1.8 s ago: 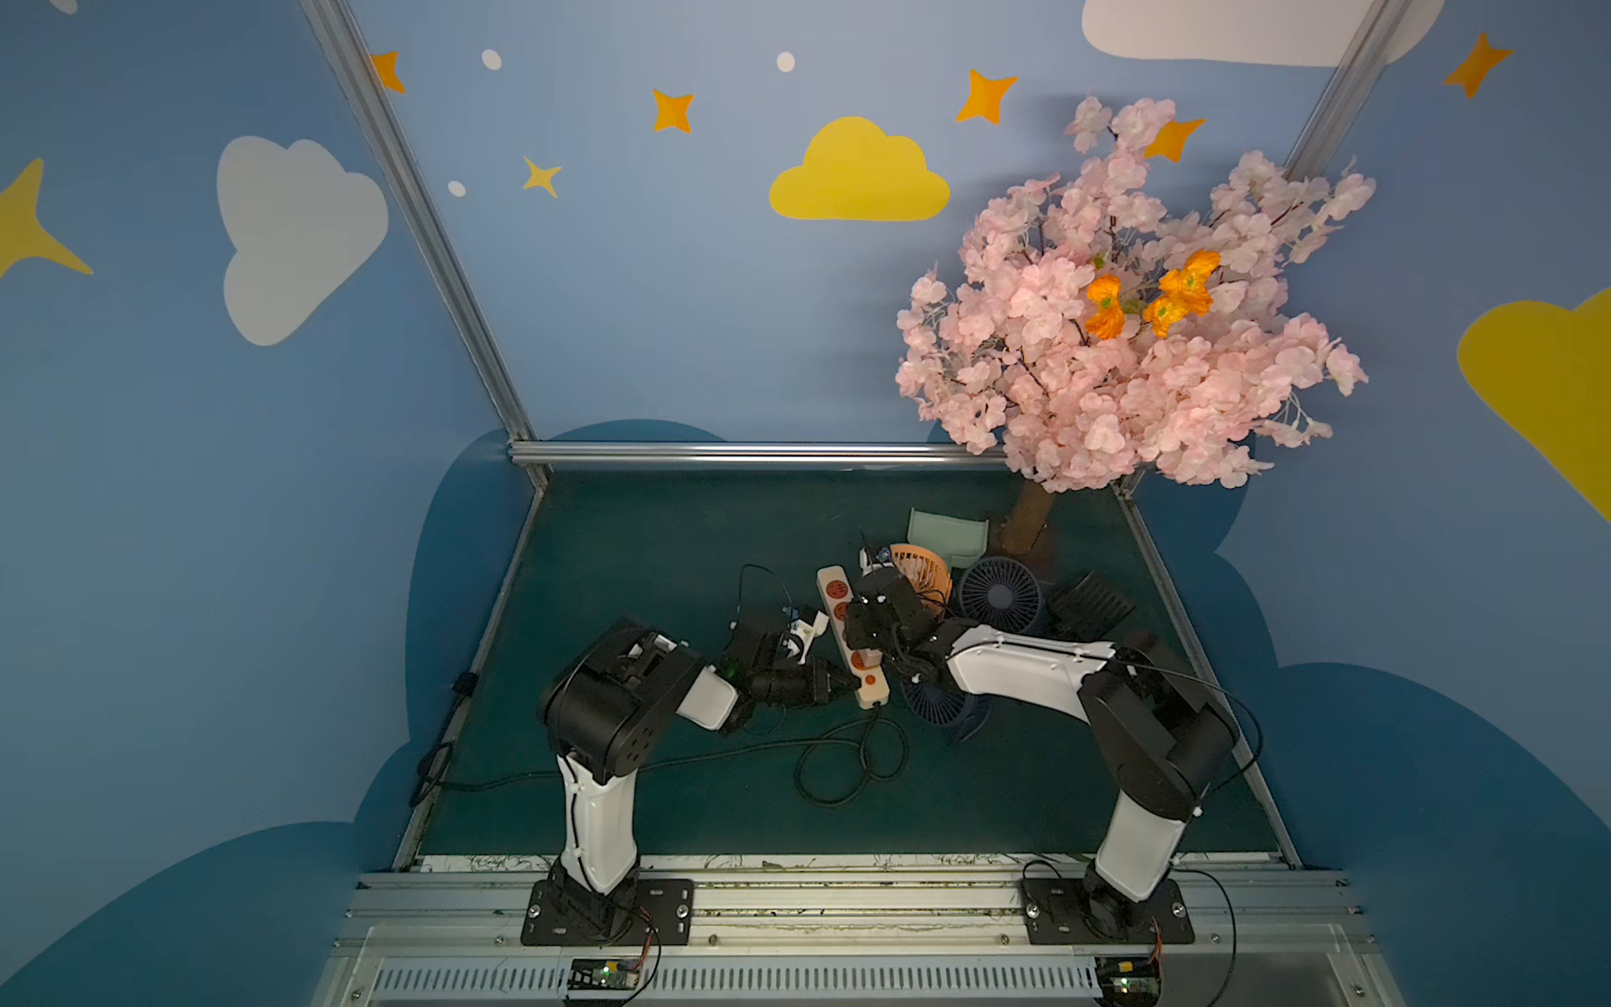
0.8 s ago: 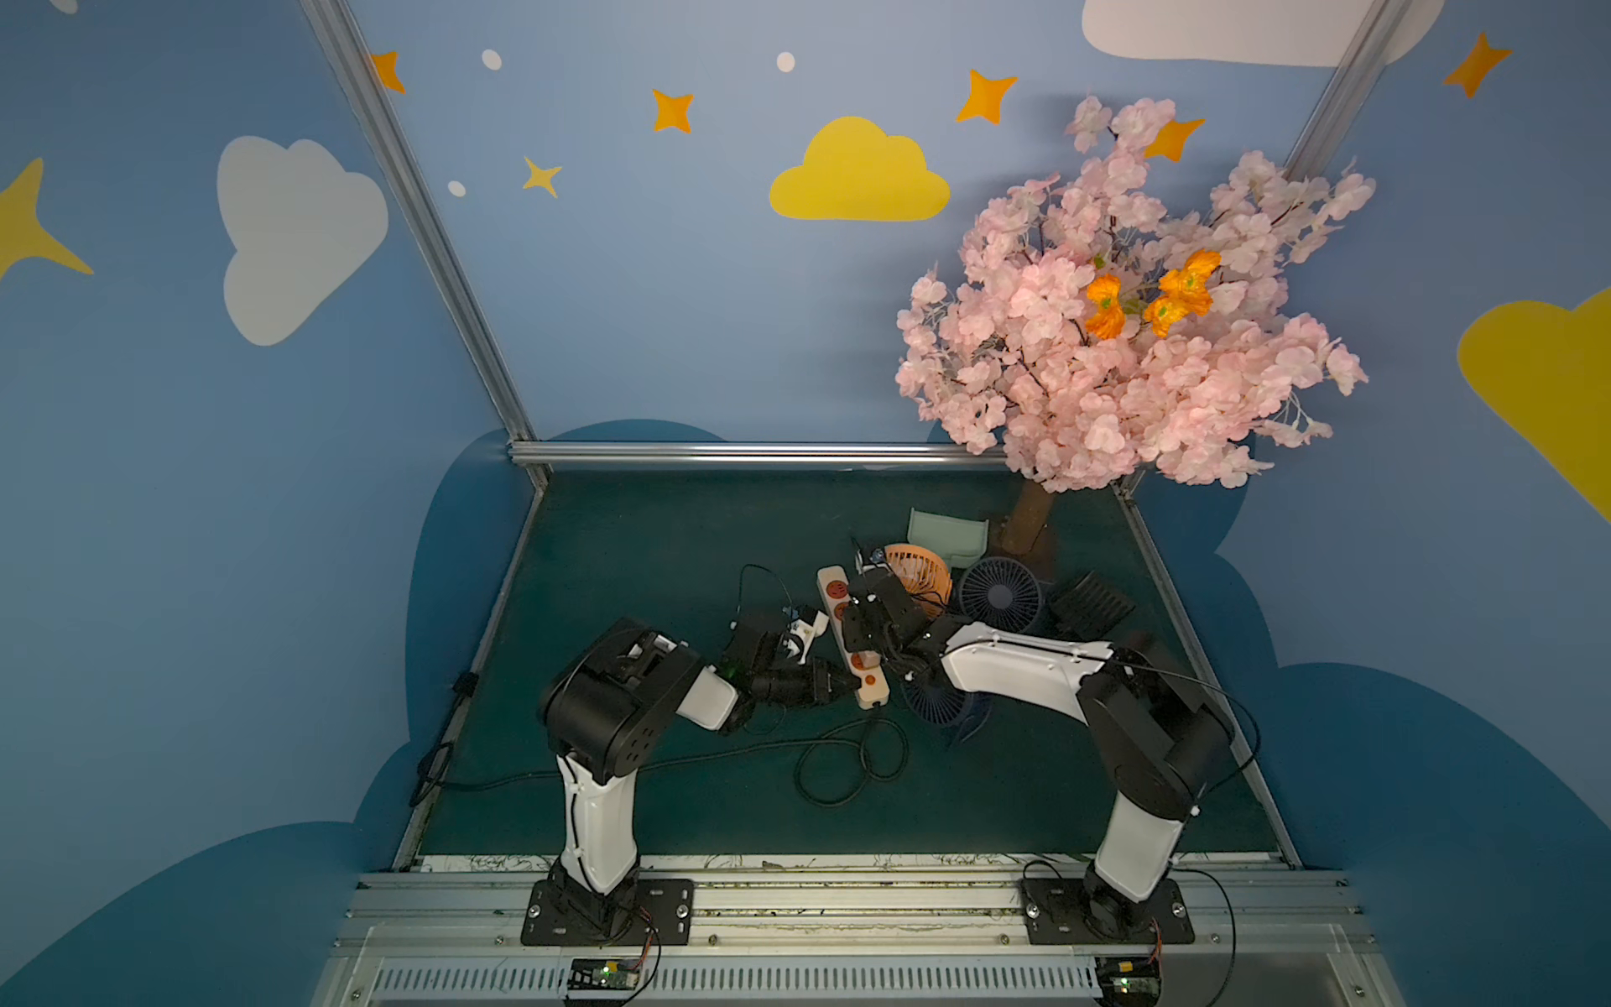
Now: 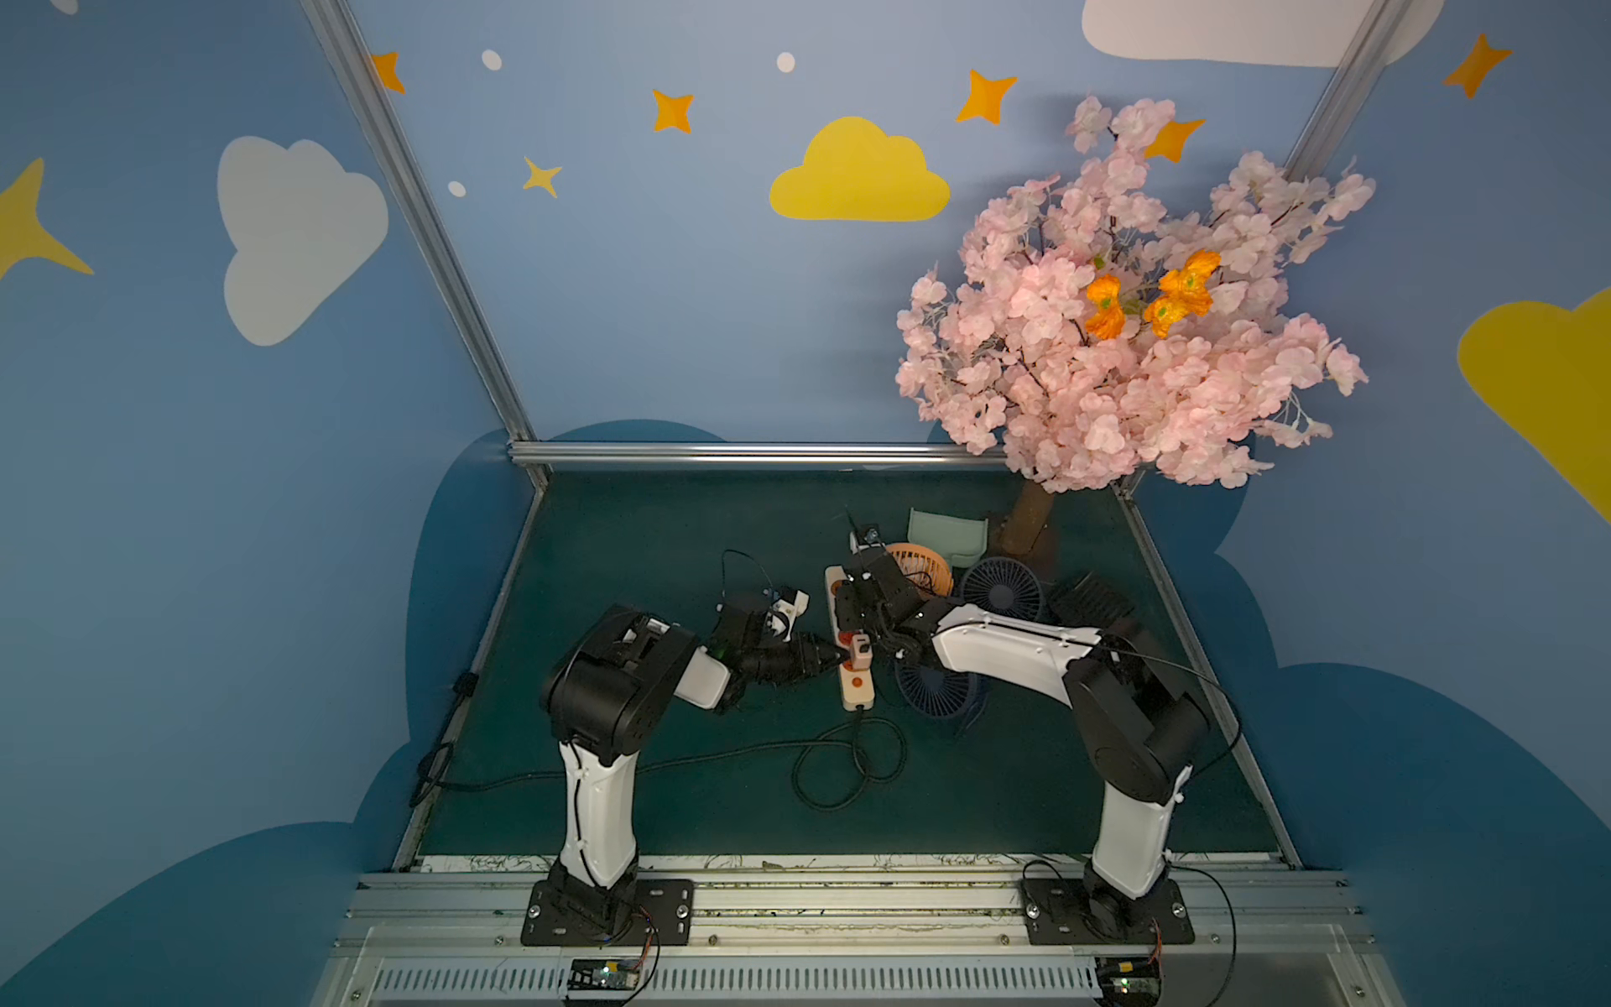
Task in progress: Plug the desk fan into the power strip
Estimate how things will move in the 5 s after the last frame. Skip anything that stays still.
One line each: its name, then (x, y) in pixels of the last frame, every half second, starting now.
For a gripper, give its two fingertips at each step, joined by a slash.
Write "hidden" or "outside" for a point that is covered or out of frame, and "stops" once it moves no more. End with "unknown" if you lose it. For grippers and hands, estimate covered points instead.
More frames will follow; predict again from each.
white power strip with red sockets: (848, 637) (868, 642) stops
pink plug adapter: (861, 647) (878, 655) (878, 655) (878, 655) (878, 655) (878, 655) (881, 655) (888, 656) stops
left gripper: (851, 650)/(846, 662) (838, 660)/(833, 675) (896, 642)/(886, 662) (900, 627)/(892, 646) (904, 612)/(899, 629) (907, 632)/(899, 650) (907, 653)/(898, 670) (903, 673)/(895, 690) (899, 693)/(893, 710) stops
right gripper: (846, 627)/(863, 637) (899, 614)/(914, 627) (891, 604)/(904, 619) (887, 605)/(900, 621) (883, 607)/(896, 622) (891, 621)/(906, 636) (894, 626)/(910, 641) (889, 619)/(905, 632) stops

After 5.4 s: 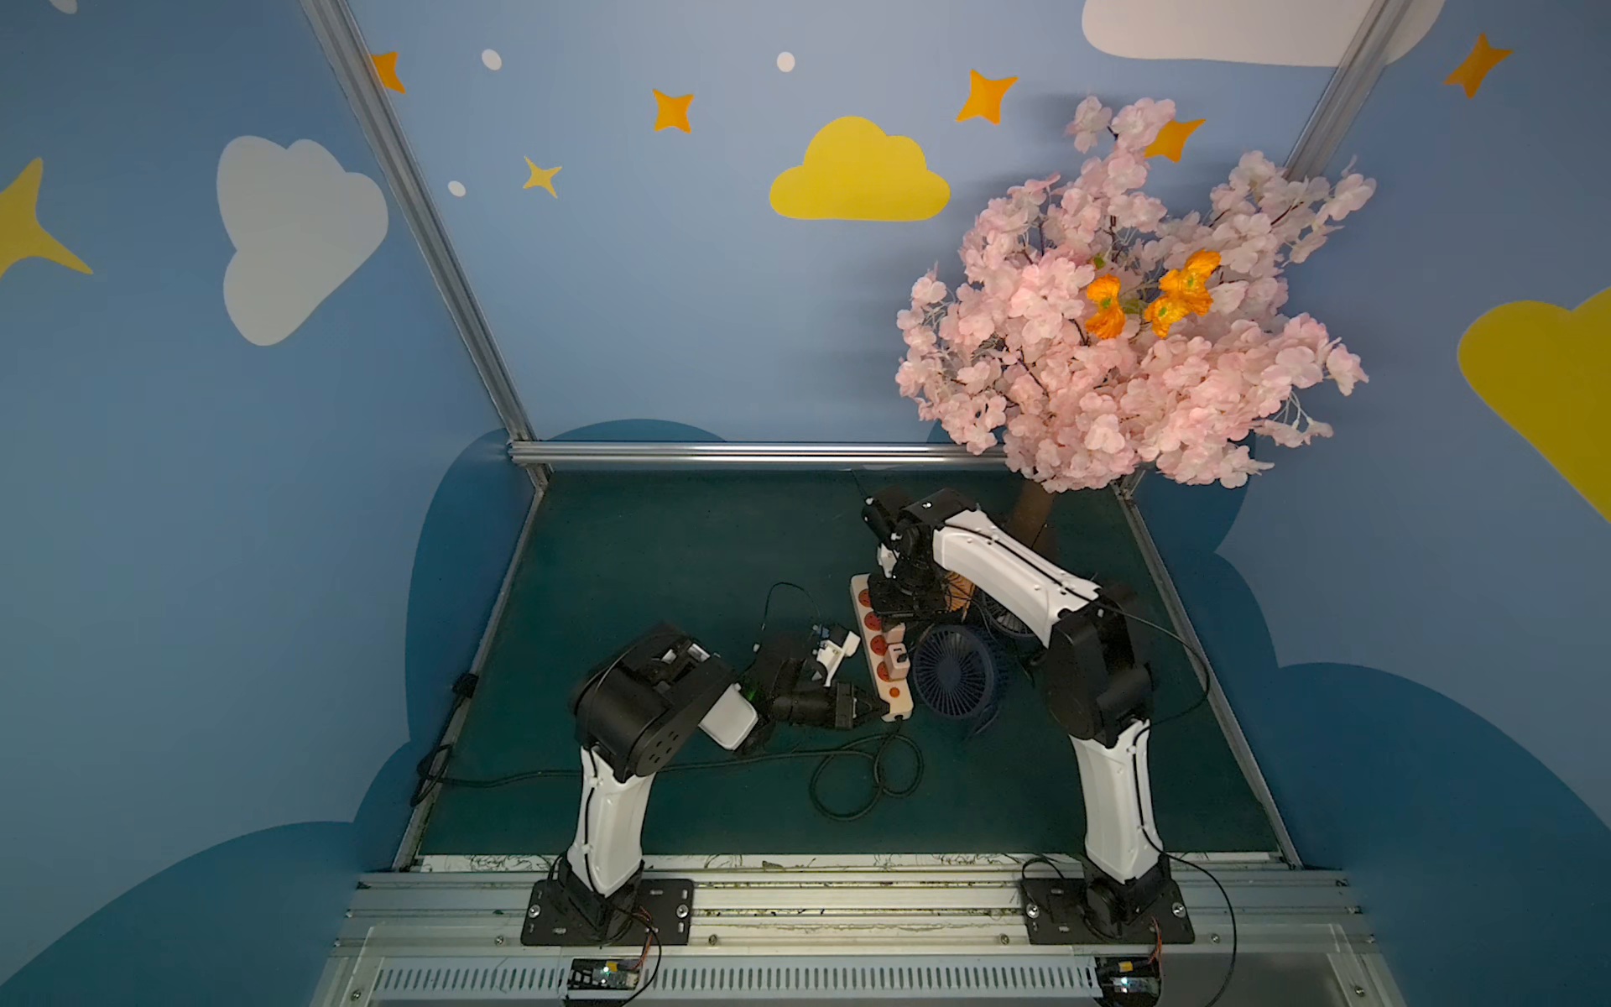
dark blue desk fan: (957, 672) (957, 672) (957, 672) (962, 676) (968, 679) (974, 682) (974, 682) (977, 685) (972, 720) stops
left gripper: (891, 700)/(886, 717) (891, 700)/(886, 717) (891, 700)/(886, 717) (884, 692)/(879, 711) (878, 685)/(873, 704) (871, 677)/(866, 697) (868, 677)/(863, 695) (871, 680)/(866, 697) (876, 672)/(871, 690) (881, 666)/(874, 686) (890, 654)/(881, 676)
right gripper: (881, 617)/(899, 627) (878, 621)/(897, 630) (873, 627)/(894, 634) (867, 622)/(884, 634) (860, 617)/(875, 634) (853, 612)/(866, 634) (894, 592)/(904, 617) (946, 612)/(954, 637) (921, 639)/(926, 665) (967, 592)/(965, 617) (969, 572)/(972, 597)

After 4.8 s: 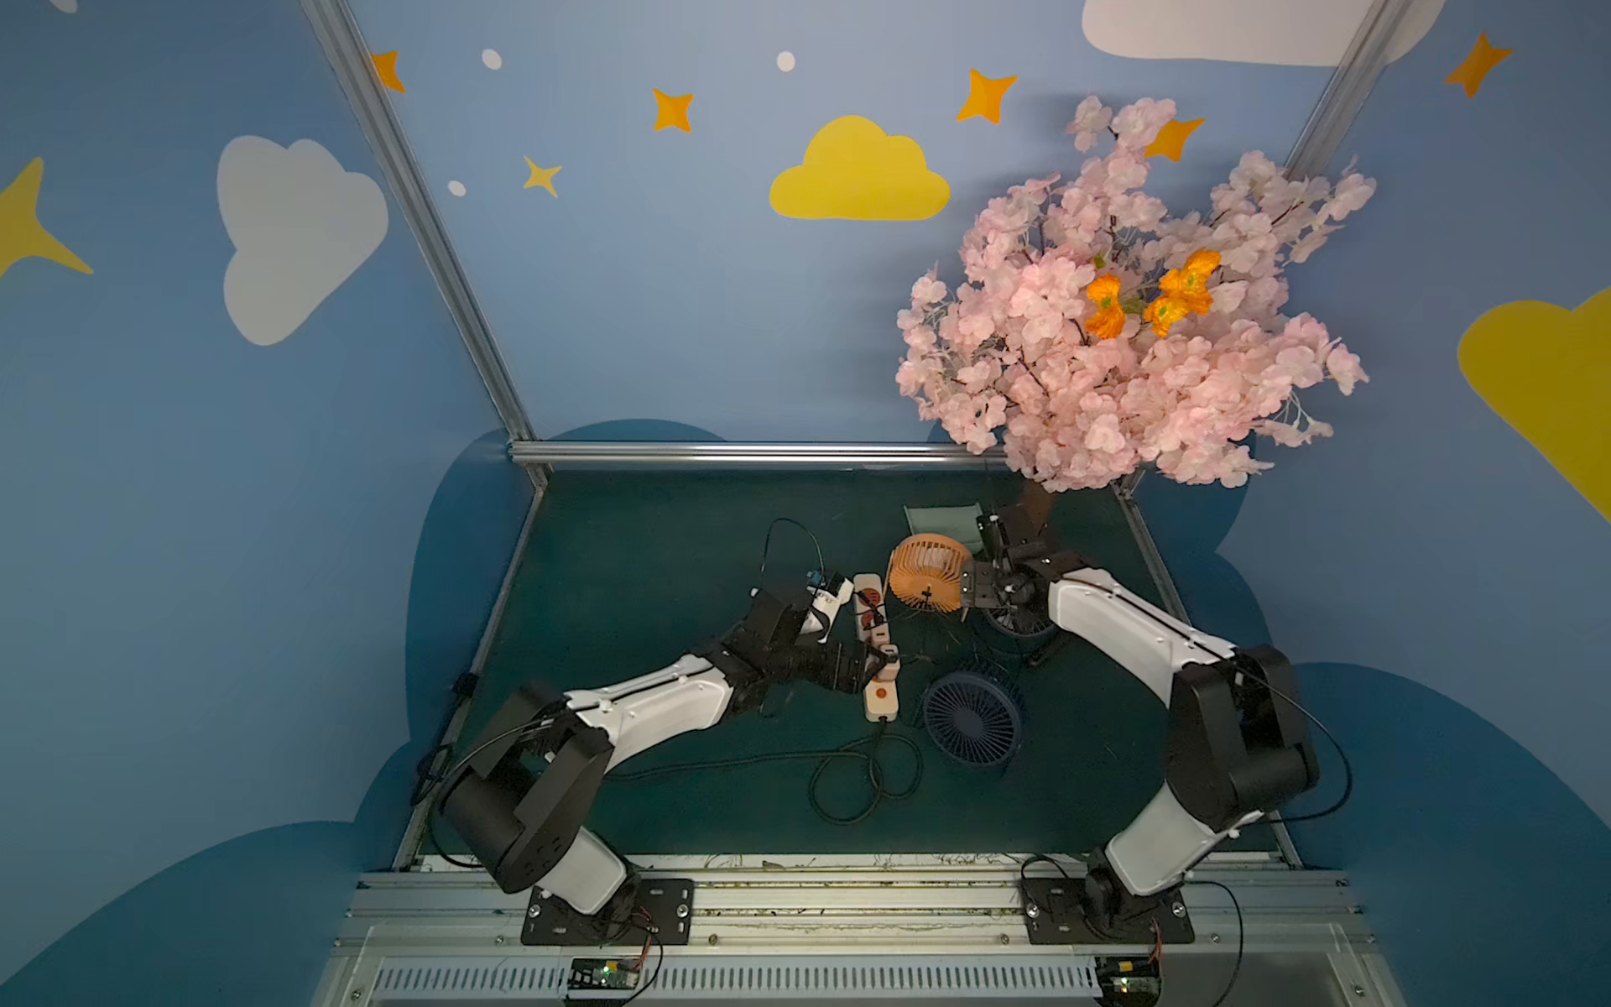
orange desk fan: (929, 571) (934, 569) (934, 569) (924, 563) (869, 543) stops
dark blue desk fan: (972, 720) (972, 720) (972, 720) (972, 720) (970, 718) (969, 717) (969, 717) (948, 709) (915, 684) (901, 673) (901, 675)
dark blue desk fan: (1024, 604) (1050, 607) (1090, 630) (1098, 634) (1098, 634) (1098, 634) (1098, 634) (1105, 624) stops
pink plug adapter: (891, 657) (889, 660) (889, 660) (887, 660) (878, 658) (876, 657) (876, 657) (874, 659) (859, 656) stops
left gripper: (891, 657)/(881, 680) (889, 650)/(881, 670) (893, 643)/(883, 665) (875, 640)/(867, 663) (861, 641)/(855, 664) (852, 630)/(847, 655) (881, 657)/(870, 682) (889, 693)/(878, 718) (870, 691)/(861, 716) (855, 686)/(847, 709) (848, 692)/(841, 712)
right gripper: (959, 574)/(962, 599) (984, 569)/(987, 594) (1007, 584)/(1004, 611) (935, 570)/(936, 594) (868, 552)/(872, 575) (898, 545)/(901, 569) (959, 608)/(962, 633) (959, 679)/(965, 703) (924, 690)/(932, 712) (929, 683)/(942, 702) (967, 685)/(989, 697)

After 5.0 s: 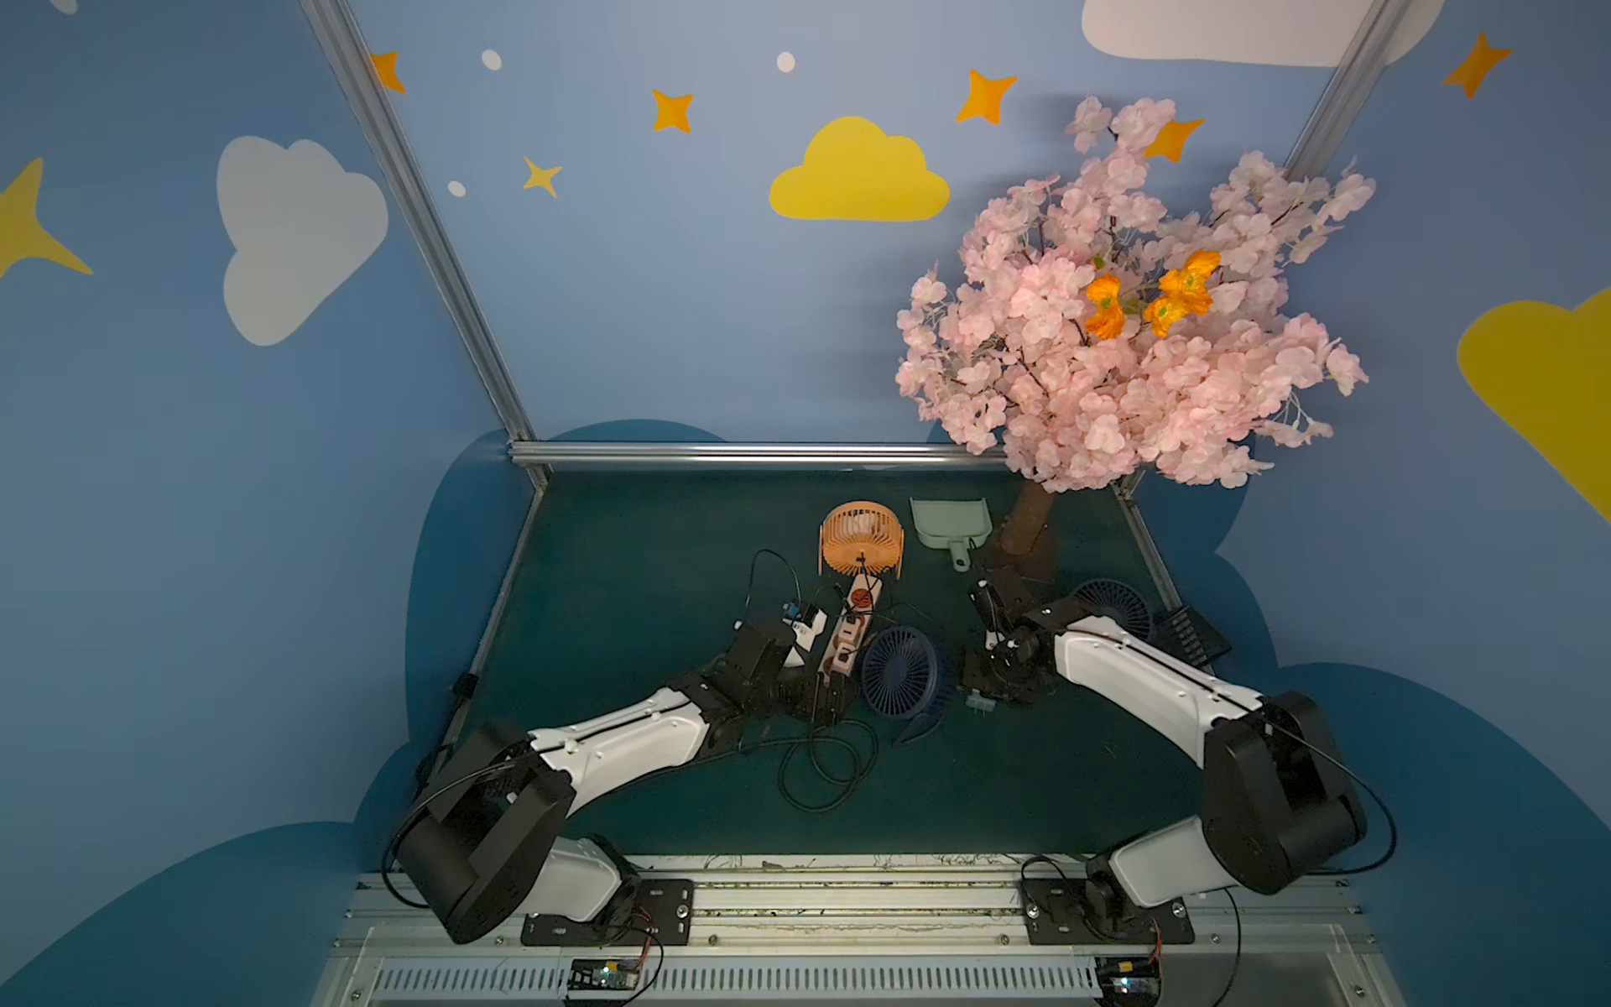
teal plug adapter: (979, 700) (981, 694) (986, 678) (957, 649) (935, 638) (926, 632) (919, 615) (931, 617) (926, 629) (926, 647) (926, 645)
left gripper: (848, 692)/(841, 712) (859, 689)/(851, 712) (892, 688)/(882, 710) (943, 689)/(933, 712) (942, 666)/(932, 690) (930, 658)/(922, 679) (916, 639)/(909, 656) (929, 639)/(924, 650) (919, 655)/(914, 665) (916, 670)/(911, 680) (892, 664)/(885, 676)
right gripper: (967, 685)/(989, 697) (971, 685)/(993, 698) (976, 668)/(996, 681) (950, 638)/(965, 657) (930, 628)/(942, 650) (927, 621)/(938, 644) (937, 597)/(946, 622) (929, 599)/(946, 624) (939, 609)/(951, 629) (934, 637)/(946, 655) (931, 632)/(944, 651)

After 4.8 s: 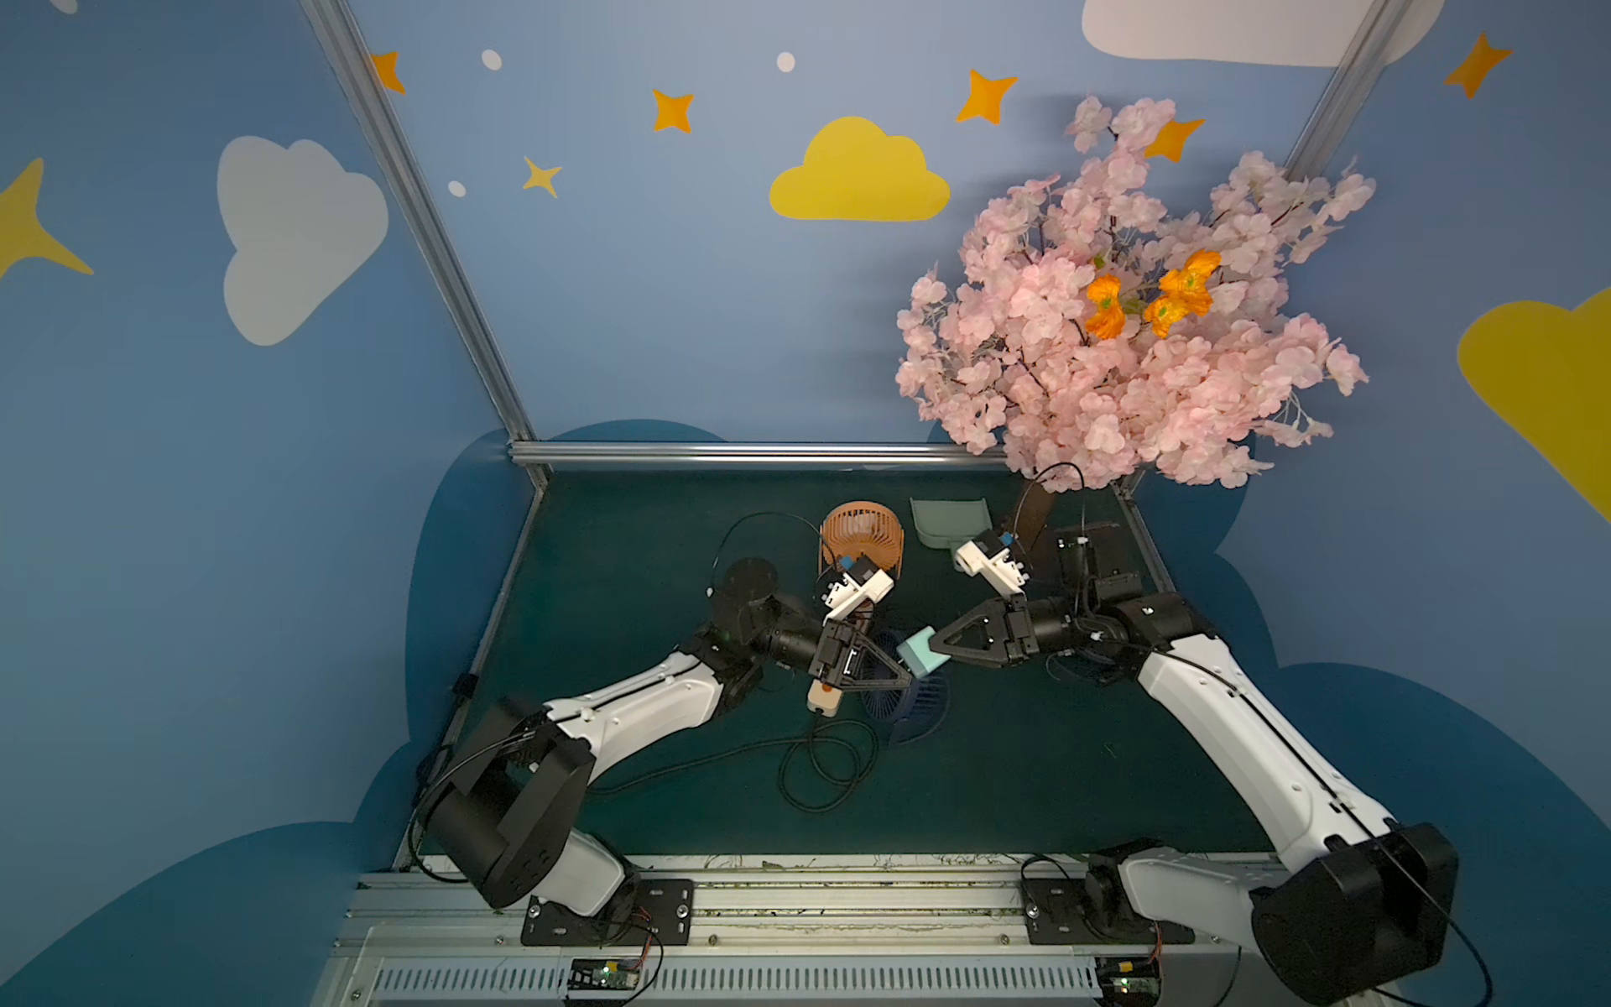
dark blue desk fan: (906, 690) (914, 677) (914, 677) (923, 676) (933, 675) stops
pink plug adapter: hidden (848, 655) (848, 655) (861, 660) (875, 666) (888, 668) stops
pink plug adapter: hidden (853, 632) (853, 632) (864, 637) (874, 643) stops
teal plug adapter: (921, 652) (934, 634) (943, 613) (918, 605) (890, 598) stops
left gripper: (914, 675)/(909, 685) (858, 647)/(848, 662) (847, 682)/(839, 702) (853, 695)/(846, 713) (861, 706)/(854, 722) (873, 714)/(866, 730) stops
right gripper: (929, 639)/(941, 657) (934, 622)/(949, 642) (946, 603)/(956, 625) (915, 595)/(930, 612) (881, 588)/(901, 599) (865, 589)/(888, 597) stops

